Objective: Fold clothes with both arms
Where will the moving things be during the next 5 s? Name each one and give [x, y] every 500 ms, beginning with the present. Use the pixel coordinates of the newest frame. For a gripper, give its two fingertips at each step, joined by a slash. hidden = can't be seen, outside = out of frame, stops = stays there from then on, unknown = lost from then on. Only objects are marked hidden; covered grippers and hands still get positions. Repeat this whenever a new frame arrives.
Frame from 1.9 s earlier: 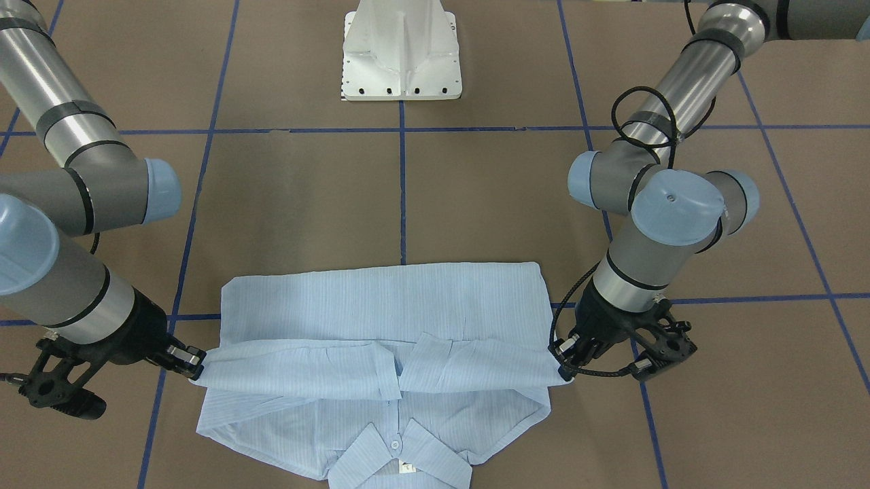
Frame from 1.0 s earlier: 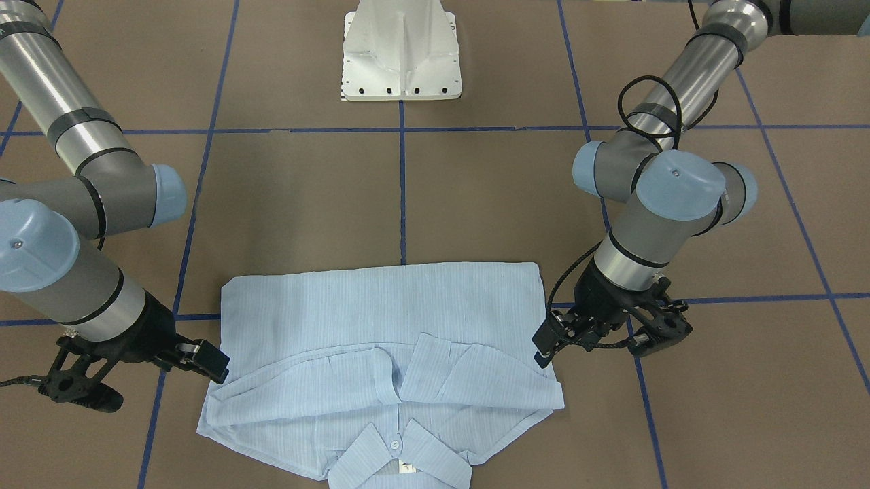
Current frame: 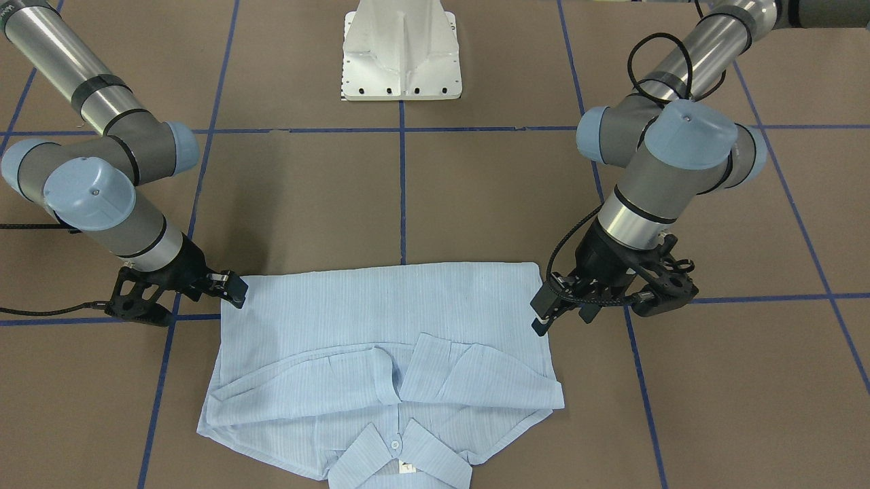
light blue collared shirt: [383, 364] [383, 364] [380, 362] [344, 333] [319, 289] [308, 225] [306, 212] stops
robot's left gripper: [582, 321]/[538, 332] [583, 318]/[539, 329] [583, 318]/[539, 329] [583, 312]/[540, 322] [586, 305]/[543, 315] [579, 303]/[535, 312] [556, 290]/[512, 296] [483, 233]/[441, 236] [468, 225]/[429, 232] [470, 229]/[433, 239] [462, 229]/[434, 237]
robot's right gripper: [241, 304]/[199, 297] [246, 297]/[221, 293] [235, 291]/[235, 291] [207, 252]/[206, 252] [216, 160]/[215, 160] [271, 77]/[271, 78] [284, 68]/[263, 75] [257, 110]/[215, 120] [236, 121]/[194, 133] [236, 124]/[194, 136] [232, 129]/[190, 140]

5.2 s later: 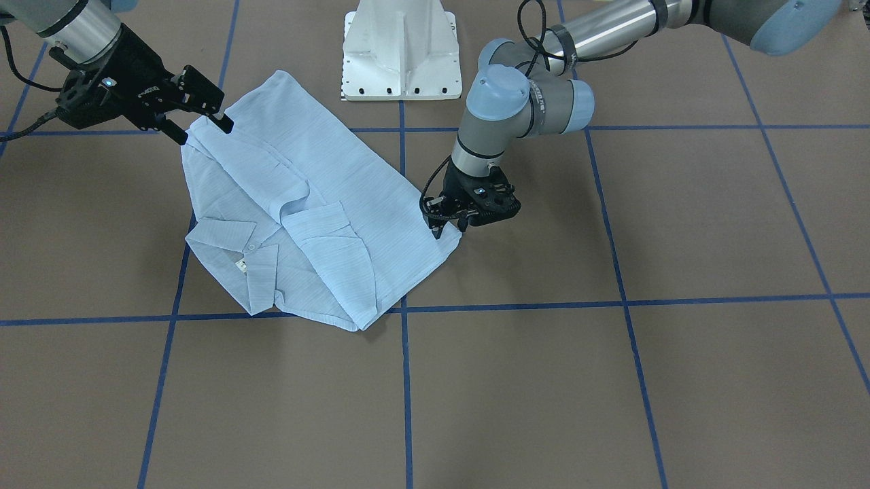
light blue collared shirt: [306, 212] [306, 212] [323, 225] [345, 246] [363, 267] [375, 282] stops
robot's left gripper: [459, 230]/[436, 236] [444, 231]/[443, 231] [463, 254]/[462, 254] [499, 308]/[499, 309] [490, 369]/[490, 369] [462, 397]/[461, 397] [473, 404]/[473, 404] [504, 411]/[475, 417] [546, 388]/[499, 394] [589, 331]/[546, 331] [594, 302]/[549, 300]
robot's right gripper: [231, 131]/[188, 142] [229, 138]/[186, 148] [228, 137]/[186, 148] [227, 136]/[185, 149] [234, 138]/[192, 151] [237, 137]/[195, 151] [238, 136]/[196, 150] [241, 136]/[199, 151] [263, 156]/[218, 168] [323, 172]/[272, 181] [361, 160]/[316, 170]

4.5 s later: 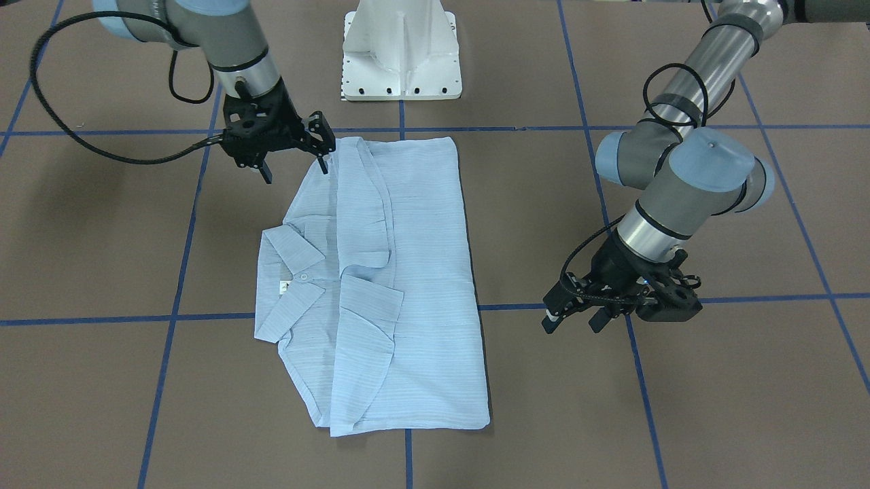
robot's left gripper: [590, 330]/[546, 330] [594, 301]/[549, 300] [594, 299]/[550, 298] [592, 300]/[547, 299] [591, 300]/[546, 299] [590, 301]/[545, 300] [588, 301]/[543, 299] [584, 300]/[539, 299] [577, 299]/[532, 297] [569, 301]/[523, 299] [567, 301]/[521, 298]
robot's right gripper: [324, 172]/[273, 181] [362, 160]/[317, 170] [375, 153]/[334, 162] [372, 159]/[332, 167] [372, 159]/[332, 168] [372, 158]/[332, 166] [370, 157]/[331, 166] [361, 164]/[321, 172] [335, 171]/[292, 179] [288, 178]/[243, 186] [297, 172]/[249, 183]

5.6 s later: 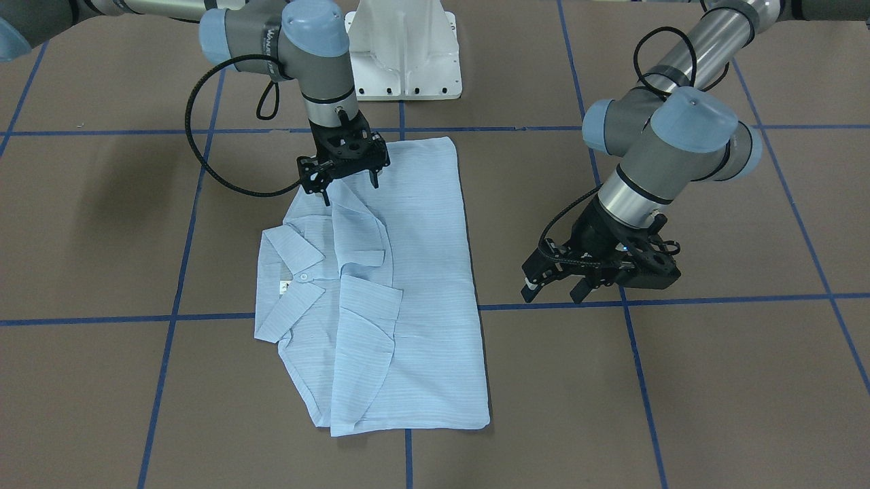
robot's right gripper: [372, 187]/[327, 203] [377, 199]/[348, 212] [376, 207]/[357, 216] [376, 211]/[362, 218] [377, 215]/[360, 223] [379, 219]/[363, 227] [378, 215]/[363, 222] [371, 212]/[371, 213] [348, 216]/[348, 216] [255, 210]/[254, 210] [264, 208]/[243, 214]

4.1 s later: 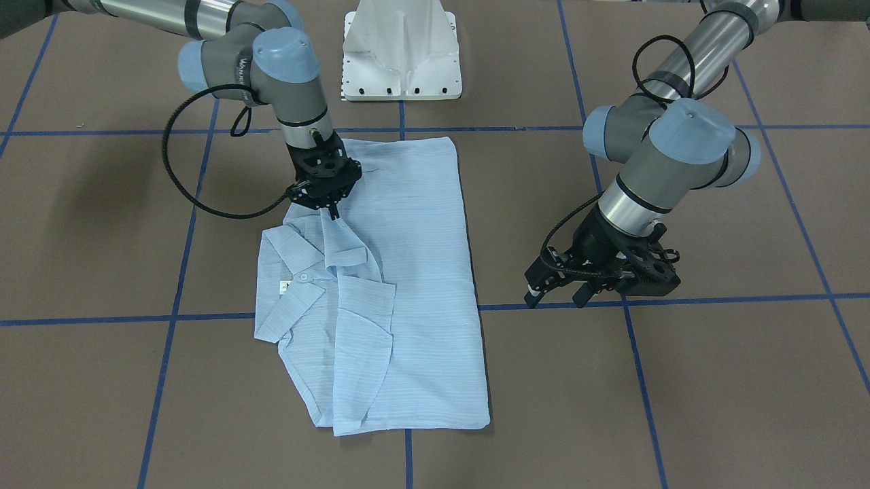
robot's left gripper: [574, 305]/[529, 305] [568, 304]/[523, 303] [567, 305]/[523, 303] [566, 304]/[522, 302] [515, 251]/[475, 251] [450, 178]/[413, 182] [433, 156]/[399, 162] [437, 155]/[405, 163] [434, 155]/[407, 162] [424, 158]/[415, 160] [424, 152]/[424, 152]
robot's right gripper: [336, 217]/[336, 217] [245, 209]/[244, 210] [276, 209]/[246, 217] [321, 237]/[270, 252] [326, 219]/[275, 237] [312, 186]/[262, 201] [308, 184]/[258, 199] [308, 185]/[258, 199] [308, 185]/[258, 199] [308, 186]/[258, 200] [314, 183]/[265, 195]

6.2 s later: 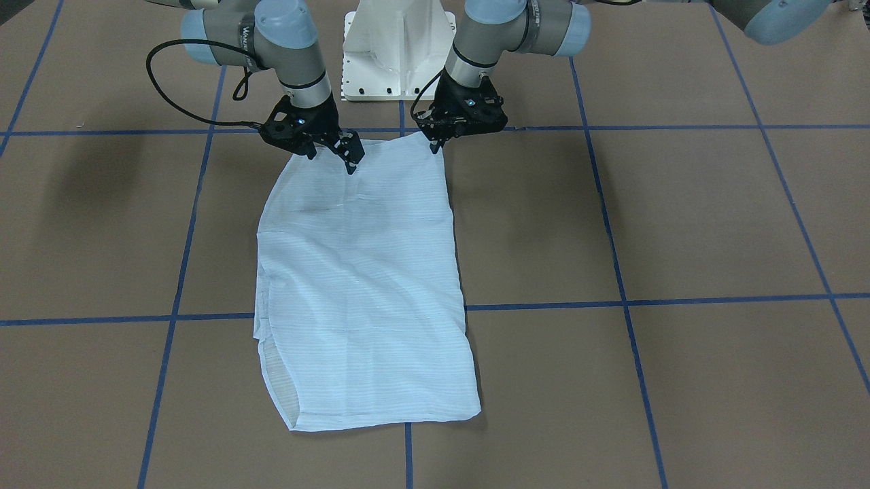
robot's right gripper: [351, 172]/[315, 159] [341, 175]/[307, 156] [338, 173]/[303, 153] [340, 169]/[306, 150] [341, 167]/[306, 148] [340, 166]/[307, 149] [338, 166]/[309, 150] [339, 165]/[309, 149] [335, 162]/[318, 153] [329, 158]/[325, 156] [339, 165]/[317, 149]

